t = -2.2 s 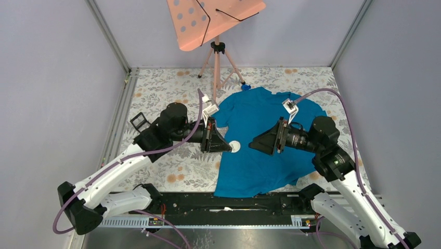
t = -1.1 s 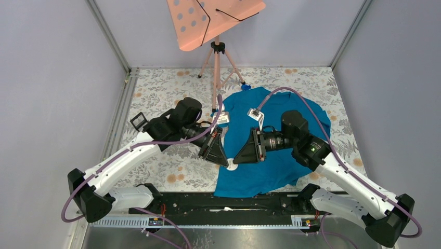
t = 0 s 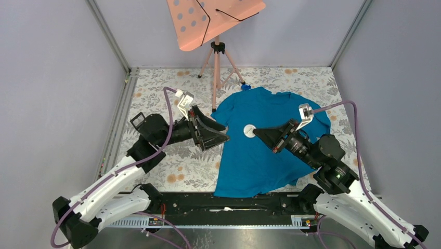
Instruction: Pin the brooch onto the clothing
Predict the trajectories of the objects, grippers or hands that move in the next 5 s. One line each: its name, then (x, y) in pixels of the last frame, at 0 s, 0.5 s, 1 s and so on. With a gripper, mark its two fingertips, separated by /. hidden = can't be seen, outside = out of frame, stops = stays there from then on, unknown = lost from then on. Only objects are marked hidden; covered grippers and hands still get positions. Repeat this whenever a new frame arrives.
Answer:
round white brooch: (249, 131) (247, 117) (243, 118) (242, 119) (237, 133) (236, 158) (239, 158) (243, 149) (243, 141) stops
robot's left gripper: (226, 127)/(230, 137) (238, 125)/(238, 128) (244, 124)/(244, 124) (245, 123)/(245, 123) (239, 140)/(239, 140) (236, 163)/(236, 163) (236, 159)/(237, 165) (238, 147)/(237, 153) (242, 143)/(242, 147) stops
robot's right gripper: (253, 129)/(253, 129) (252, 115)/(252, 115) (249, 116)/(249, 116) (247, 117)/(247, 117) (250, 135)/(257, 131) (237, 156)/(238, 153) (237, 154)/(237, 154) (245, 142)/(245, 142) (245, 135)/(245, 135) (244, 134)/(244, 134) (241, 142)/(242, 139)

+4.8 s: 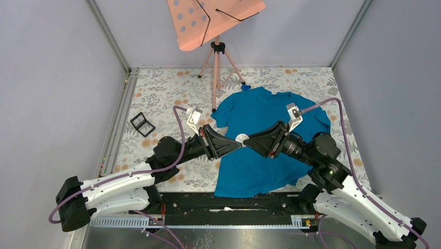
round white brooch: (242, 140) (240, 141) (238, 141) (238, 141) (239, 145) (236, 142) (228, 135) (226, 123) (230, 110) (226, 108) (223, 109)
robot's left gripper: (242, 143)/(242, 144) (240, 145)/(240, 145) (240, 145)/(240, 145) (238, 148)/(238, 148) (238, 149)/(239, 149) (236, 147)/(236, 147) (222, 141)/(222, 141) (226, 128)/(226, 128) (232, 113)/(232, 113) (225, 113)/(225, 113) (223, 113)/(223, 113)
robot's right gripper: (243, 140)/(244, 137) (238, 141)/(239, 140) (238, 141)/(238, 141) (234, 144)/(234, 143) (240, 152)/(244, 143) (247, 146)/(254, 138) (261, 138)/(278, 139) (262, 124)/(277, 125) (246, 114)/(258, 114) (247, 117)/(256, 118) (250, 120)/(257, 120)

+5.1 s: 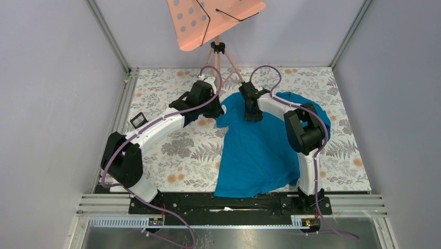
round white brooch: (223, 109) (225, 108) (234, 109) (240, 111) (241, 112) (242, 115) (244, 117) stops
robot's left gripper: (223, 113)/(223, 113) (224, 113)/(224, 113) (234, 113)/(234, 113) (241, 114)/(241, 114) (241, 114)/(242, 114) (242, 117)/(242, 117) (244, 120)/(244, 120) (246, 120)/(246, 120) stops

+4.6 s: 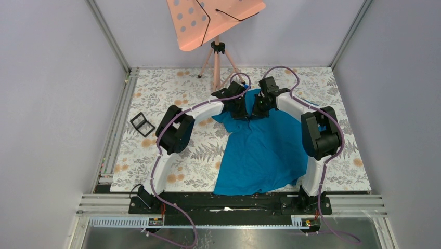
robot's right gripper: (251, 119)/(251, 119) (250, 121)/(250, 121) (250, 122)/(250, 122) (250, 122)/(250, 122) (249, 121)/(250, 121) (254, 109)/(264, 112) (251, 113)/(259, 115) (249, 121)/(255, 122) (251, 122)/(252, 123) stops

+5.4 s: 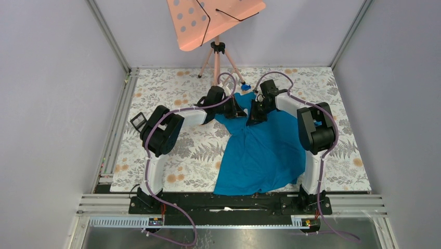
round white brooch: (246, 111) (245, 113) (246, 115) (246, 116) (246, 118) (247, 114) (245, 116) (242, 126) (244, 120) stops
robot's left gripper: (247, 115)/(247, 115) (247, 116)/(247, 116) (247, 118)/(247, 118) (248, 122)/(248, 122) (247, 122)/(247, 122) (248, 117)/(248, 117) (246, 119)/(246, 119) (242, 129)/(242, 129) (244, 122)/(245, 122) stops
robot's right gripper: (247, 125)/(247, 125) (246, 126)/(246, 126) (246, 128)/(246, 128) (247, 132)/(247, 132) (247, 131)/(247, 131) (249, 117)/(255, 119) (253, 116)/(261, 118) (251, 128)/(259, 129) (249, 123)/(257, 123) (249, 124)/(254, 123) (248, 123)/(252, 123)

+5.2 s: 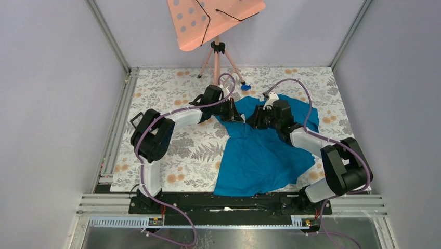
round white brooch: (243, 118) (243, 118) (242, 118) (241, 119) (241, 121) (245, 119) (250, 116) (251, 116) (251, 118) stops
robot's right gripper: (246, 121)/(251, 120) (247, 122)/(247, 122) (246, 122)/(246, 122) (244, 124)/(244, 124) (242, 127)/(242, 127) (243, 129)/(243, 129) (249, 124)/(257, 123) (257, 127)/(267, 126) (255, 126)/(261, 124) (252, 126)/(257, 123) (250, 125)/(254, 123)

